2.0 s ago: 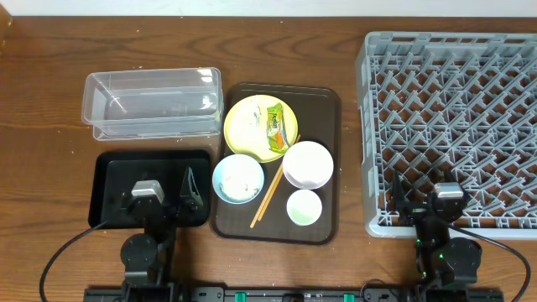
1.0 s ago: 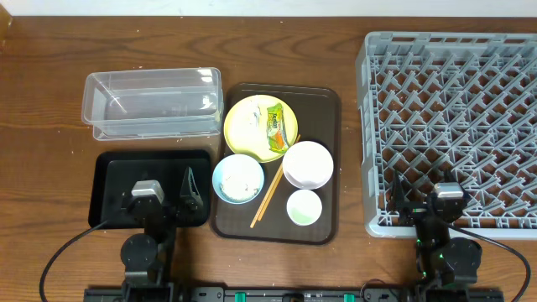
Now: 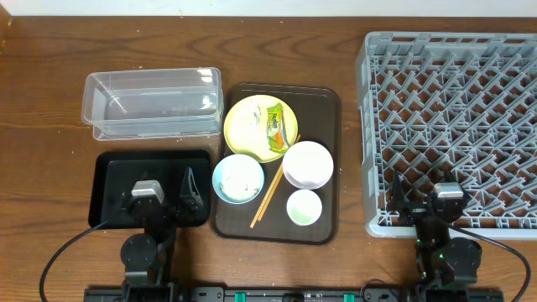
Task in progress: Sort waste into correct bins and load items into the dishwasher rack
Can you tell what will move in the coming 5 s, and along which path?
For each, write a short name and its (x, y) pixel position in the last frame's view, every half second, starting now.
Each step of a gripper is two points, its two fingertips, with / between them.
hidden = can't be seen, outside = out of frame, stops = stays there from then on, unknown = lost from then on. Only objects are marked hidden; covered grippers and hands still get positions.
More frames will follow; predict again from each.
crumpled white tissue: (253, 116) (253, 116) (253, 116) (253, 116) (253, 116) (253, 116) (253, 116) (253, 116) (253, 114) (245, 100) (218, 67)
robot's left gripper: (145, 176)/(187, 173) (145, 176)/(187, 173) (149, 182)/(190, 178) (153, 179)/(194, 172) (168, 182)/(207, 173) (189, 116)/(227, 116) (230, 105)/(263, 110) (242, 122)/(263, 125) (252, 124)/(255, 125) (249, 108)/(250, 109) (183, 89)/(188, 89)
robot's right gripper: (395, 171)/(443, 170) (395, 172)/(443, 170) (395, 172)/(442, 171) (399, 159)/(447, 160) stops

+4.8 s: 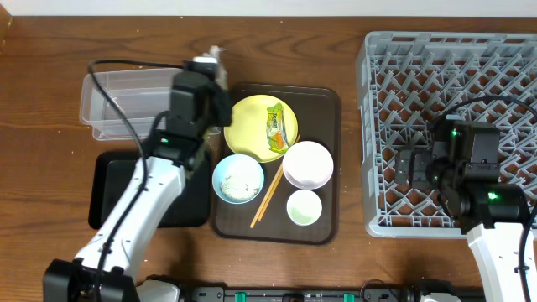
crumpled white tissue: (218, 67) hidden (174, 110) (174, 110) (174, 110) (174, 110) (174, 110) hidden hidden hidden (174, 110)
green snack wrapper: (277, 128) (277, 128) (277, 128) (277, 128) (277, 128) (277, 128) (277, 128) (235, 101) (193, 86) (194, 97) (193, 97)
robot's left gripper: (209, 86)/(210, 86) (176, 93)/(197, 90) (248, 108)/(271, 113) (260, 131)/(281, 136) (266, 132)/(285, 137) (270, 136)/(282, 138) (275, 137)/(276, 137) (229, 93)/(230, 93) (169, 88)/(181, 85) (165, 96)/(184, 91) (220, 138)/(240, 139)

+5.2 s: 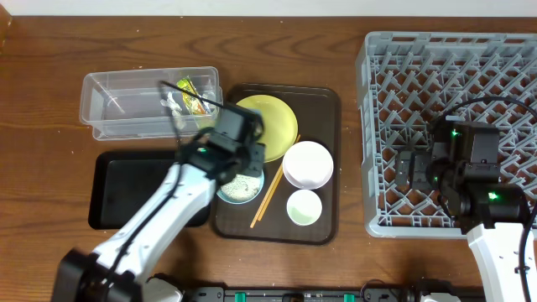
light blue bowl: (238, 179) (238, 179) (239, 171) (206, 170) (185, 169) (186, 169) (178, 166) (176, 165) (174, 164) (173, 162) (173, 160)
leftover rice: (239, 185) (239, 185) hidden (206, 180) (179, 178) (171, 190) stops
robot's left gripper: (247, 151)/(265, 155) (263, 178)/(270, 180) (266, 174)/(267, 174) (233, 166)/(234, 166) (197, 158)/(197, 158) (181, 155)/(181, 154) (165, 151)/(164, 150) (161, 150)/(161, 149) (163, 154)/(163, 154) (160, 148)/(160, 148) (160, 148)/(160, 148)

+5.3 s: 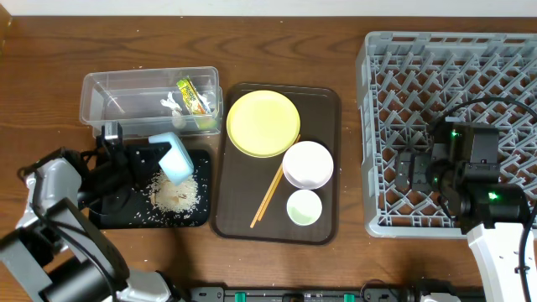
light blue bowl: (172, 159) (198, 166) (224, 173) (239, 179) stops
pale green cup: (304, 207) (304, 207) (304, 207) (304, 207) (304, 207) (304, 212) (292, 187) (289, 118) (306, 129) (306, 134) (305, 135)
robot's left gripper: (163, 148)/(163, 148) (210, 155)/(211, 155) (262, 175)/(263, 175) (263, 182)/(269, 183) (266, 172)/(283, 178) (294, 203)/(307, 210) (292, 199)/(293, 199) (278, 117)/(278, 117) (297, 135)/(297, 135) (297, 142)/(297, 142) (297, 143)/(297, 143)
robot's right gripper: (397, 160)/(443, 162) (397, 160)/(443, 162) (397, 160)/(443, 162) (397, 160)/(443, 162) (397, 160)/(443, 162) (397, 160)/(443, 162) (398, 152)/(444, 154) (354, 150)/(387, 142) (307, 155)/(326, 131) (302, 159)/(309, 125) (303, 154)/(308, 128)

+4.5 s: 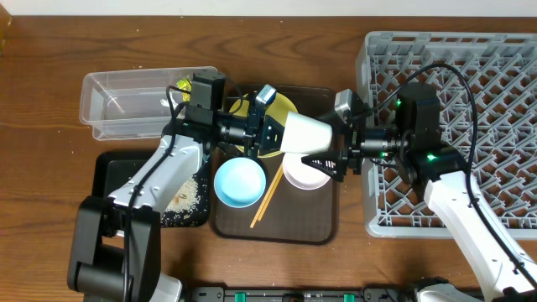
pale green cup: (306, 134) (305, 135) (316, 138) (373, 153) (430, 168) (474, 181) (467, 185) (467, 182) (467, 181) hidden hidden
robot's left gripper: (297, 142)/(297, 142) (297, 143)/(297, 143) (297, 145)/(298, 140) (279, 143)/(290, 139) (224, 139)/(244, 136) (211, 138)/(233, 135) (209, 140)/(233, 137) (206, 153)/(231, 149) (191, 166)/(217, 161) (182, 168)/(209, 162) (182, 168)/(209, 162)
robot's right gripper: (302, 159)/(309, 125) (303, 154)/(308, 128) (304, 150)/(310, 129) (333, 144)/(349, 133) (421, 153)/(447, 159) (470, 181)/(495, 196) (452, 172)/(492, 198) (459, 139)/(494, 162) (368, 127)/(400, 123) (325, 142)/(345, 137) (326, 157)/(332, 156)

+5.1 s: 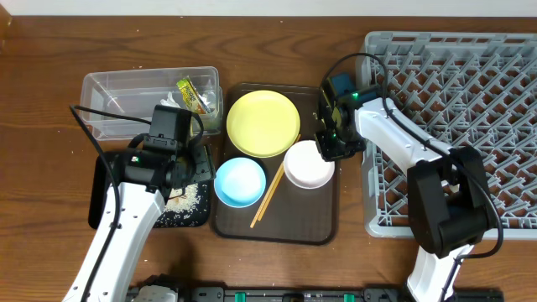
pale pink bowl: (309, 164) (326, 136) (362, 88) (407, 39) (410, 46) (406, 52) (405, 51) (406, 57) (397, 73) hidden (387, 85)
robot's left gripper: (182, 168)/(209, 162) (182, 168)/(209, 162) (182, 168)/(209, 162) (181, 168)/(209, 162) (181, 168)/(209, 162) (181, 168)/(209, 162) (181, 168)/(209, 162) (181, 168)/(209, 162) (181, 169)/(209, 162) (171, 173)/(198, 164) (139, 181)/(166, 166)
robot's right gripper: (327, 157)/(330, 156) (333, 153)/(333, 153) (401, 75)/(401, 75) (456, 31)/(456, 31) (441, 50)/(441, 50) (440, 51)/(440, 51) (439, 49)/(439, 49) (424, 61)/(424, 61) (407, 90)/(415, 88) (386, 82)/(406, 80) (295, 131)/(312, 124)

